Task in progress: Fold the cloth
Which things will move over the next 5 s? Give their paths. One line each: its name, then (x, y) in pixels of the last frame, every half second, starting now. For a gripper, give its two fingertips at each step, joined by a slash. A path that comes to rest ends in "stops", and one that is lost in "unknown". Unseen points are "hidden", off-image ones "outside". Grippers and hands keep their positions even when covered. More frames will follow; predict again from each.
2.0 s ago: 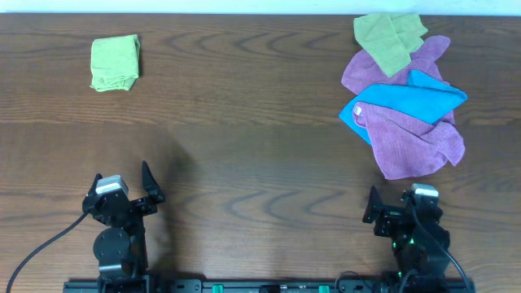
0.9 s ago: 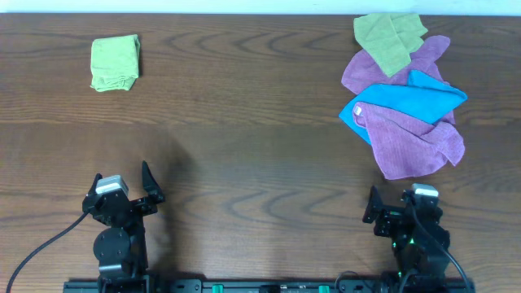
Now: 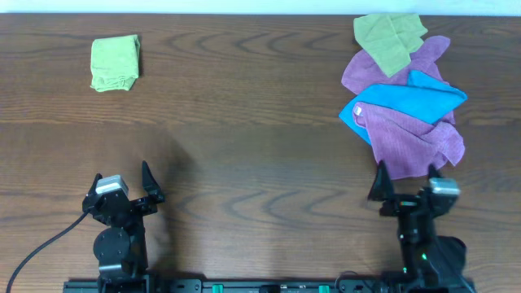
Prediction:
purple cloth: (409, 141) (409, 141) (408, 141) (408, 141) (407, 141) (382, 125) (351, 105) (333, 87) (306, 37) (262, 71) (236, 126)
robot's right gripper: (382, 161)/(427, 164) (405, 126)/(444, 145) (400, 158)/(428, 177) (419, 164)/(442, 182) (407, 151)/(423, 163) (408, 154)/(408, 154) (357, 72)/(357, 72) (322, 45)/(322, 45) outside (207, 109)/(218, 101) (247, 100)/(272, 85)

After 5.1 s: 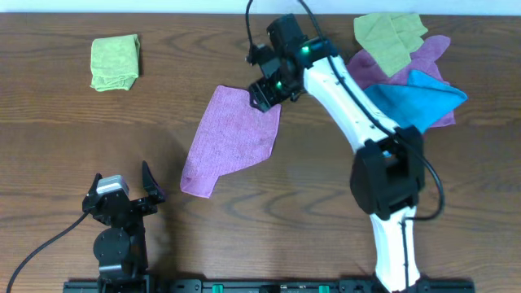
purple cloth: (231, 137) (231, 137) (231, 137) (231, 137) (233, 132) (236, 124) (238, 124) stops
robot's right gripper: (253, 105)/(270, 95) (256, 116)/(277, 105) (268, 112)/(288, 103) (270, 113)/(277, 110) (277, 57)/(277, 57) (266, 44)/(266, 44) (210, 107)/(235, 76) (250, 132)/(273, 119) (260, 132)/(275, 123) (259, 123)/(270, 117) (258, 107)/(258, 107)

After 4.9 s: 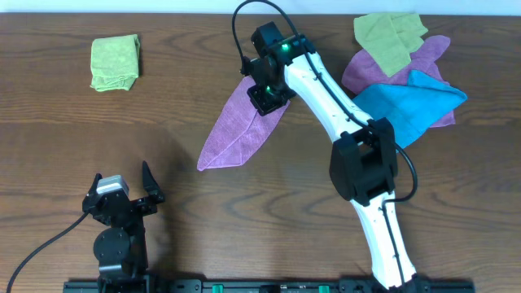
purple cloth: (242, 127) (232, 125) (230, 125) (230, 125) (230, 126) (245, 137) stops
robot's right gripper: (261, 110)/(261, 110) (186, 108)/(211, 86) (234, 109)/(257, 93) (244, 118)/(256, 108) (262, 126)/(262, 126) (268, 138)/(293, 122) (263, 104)/(263, 104) (259, 109)/(275, 98) (281, 115)/(293, 107) (291, 103)/(305, 92) (282, 149)/(299, 134)

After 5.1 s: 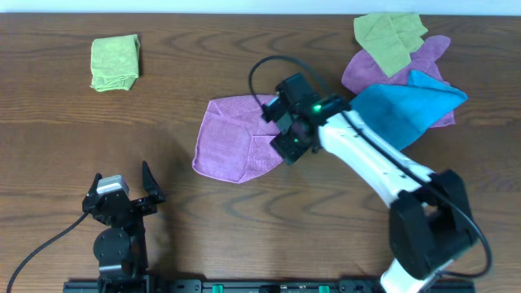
purple cloth: (245, 137) (245, 137) (245, 136) (244, 133) (243, 131) (275, 105) (324, 100) (318, 129) (256, 102) stops
robot's right gripper: (278, 154)/(295, 138) (272, 152)/(282, 141) (258, 122)/(270, 112) (267, 150)/(280, 137) (274, 133)/(274, 133) (308, 32)/(308, 32) (316, 45)/(316, 45) (323, 63)/(323, 63) (217, 117)/(242, 86) (277, 120)/(301, 102) (299, 129)/(324, 125)

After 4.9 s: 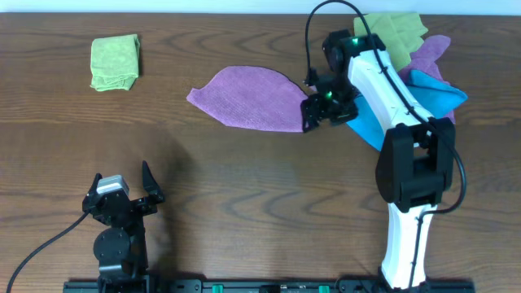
purple cloth: (255, 100) (255, 100) (248, 98) (241, 96) (249, 94) (278, 91) (295, 93) (252, 125) (209, 171) stops
robot's left gripper: (102, 174)/(144, 163) (102, 174)/(144, 163) (102, 174)/(144, 163) (102, 174)/(144, 163) (102, 174)/(144, 163) (102, 174)/(144, 163) (102, 174)/(144, 163) (102, 174)/(144, 163) (102, 174)/(144, 163) (100, 175)/(143, 163) (125, 157)/(169, 160)
robot's right gripper: (304, 130)/(329, 125) (298, 132)/(321, 133) (288, 105)/(313, 105) (263, 56)/(275, 54) (267, 60)/(267, 60) (273, 40)/(273, 40) (296, 26)/(296, 26) (189, 149)/(205, 111) (232, 142)/(255, 114) (249, 154)/(271, 129) (261, 134)/(286, 108)

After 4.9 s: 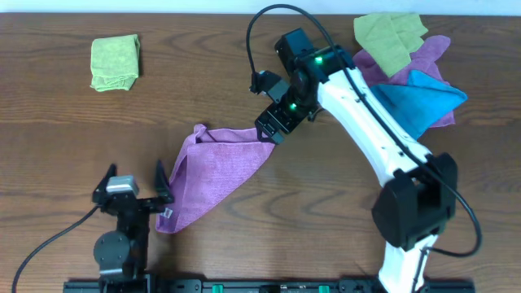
purple cloth: (209, 171) (209, 171) (209, 171) (209, 171) (211, 161) (209, 129) (208, 123) stops
robot's left gripper: (119, 162)/(162, 160) (126, 149)/(172, 157) (160, 93)/(199, 98) (176, 121)/(209, 131) (192, 123)/(193, 124) (192, 79)/(192, 79) (195, 82)/(196, 82) (189, 81)/(190, 82) (189, 81)/(190, 82) (188, 82)/(189, 82) (182, 81)/(183, 81)
robot's right gripper: (260, 137)/(284, 114) (316, 91)/(353, 66) (350, 92)/(398, 77) (360, 93)/(410, 80) (362, 92)/(406, 81) (327, 90)/(363, 77) (254, 102)/(274, 87) (240, 119)/(262, 103) (245, 126)/(266, 112) (251, 150)/(267, 142) (262, 134)/(285, 117)

